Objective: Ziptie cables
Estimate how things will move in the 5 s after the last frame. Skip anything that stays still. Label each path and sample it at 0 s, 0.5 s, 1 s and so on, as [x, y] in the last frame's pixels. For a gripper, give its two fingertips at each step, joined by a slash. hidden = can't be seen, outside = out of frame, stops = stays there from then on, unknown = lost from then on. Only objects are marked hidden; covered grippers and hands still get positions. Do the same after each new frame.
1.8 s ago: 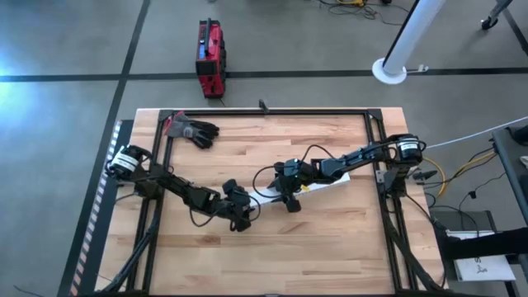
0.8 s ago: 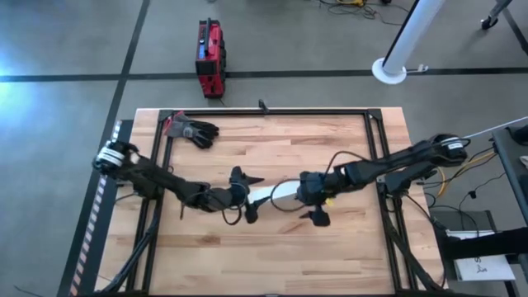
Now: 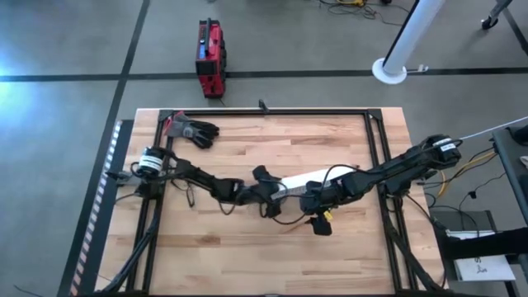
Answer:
white slotted cable duct: [303, 184] [303, 189] [303, 192] [305, 179] [300, 180] [294, 184] [299, 207] [300, 212] [297, 203] [294, 195] [292, 193]
left gripper: [282, 179]/[285, 199] [285, 185]/[290, 200] [285, 187]/[289, 204] [284, 178]/[288, 194] [278, 180]/[279, 193] [271, 185]/[270, 194] [271, 200]/[270, 214] [269, 204]/[269, 219] [268, 195]/[268, 209] [267, 188]/[267, 200] [266, 186]/[265, 195]
right gripper: [301, 205]/[304, 224] [305, 205]/[309, 223] [307, 205]/[311, 223] [316, 191]/[320, 206] [323, 184]/[325, 196] [328, 178]/[330, 186] [324, 183]/[328, 198] [324, 198]/[327, 213] [324, 195]/[326, 208] [324, 190]/[326, 200] [324, 189]/[326, 198]

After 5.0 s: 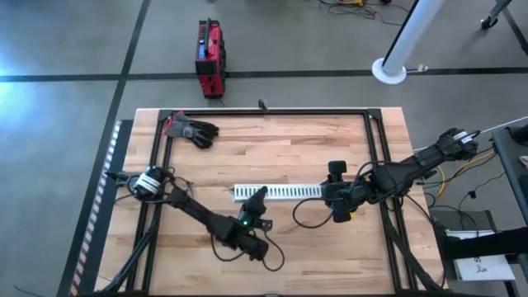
white slotted cable duct: [292, 193] [294, 199] [297, 205] stops
left gripper: [266, 186]/[265, 195] [265, 192]/[265, 203] [265, 198]/[265, 212] [263, 201]/[264, 218] [252, 198]/[257, 216] [232, 200]/[238, 217] [226, 181]/[231, 195] [210, 161]/[214, 173] [206, 155]/[210, 167] stops
right gripper: [324, 189]/[326, 198] [318, 190]/[319, 201] [312, 192]/[313, 204] [308, 197]/[308, 209] [310, 214]/[311, 225] [309, 220]/[310, 224] [322, 185]/[323, 187] [347, 158]/[347, 161] [349, 154]/[350, 157] [340, 162]/[340, 165] [342, 162]/[342, 164]

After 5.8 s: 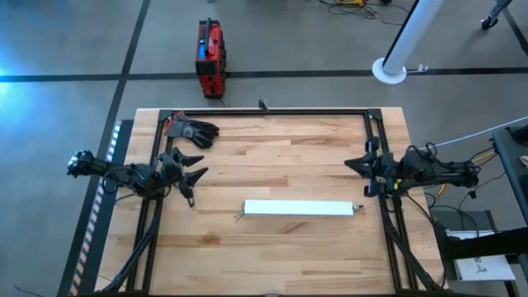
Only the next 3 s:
right gripper: [344, 162]/[345, 163] [337, 166]/[337, 168] [333, 169]/[334, 171] [333, 170]/[333, 172] stops

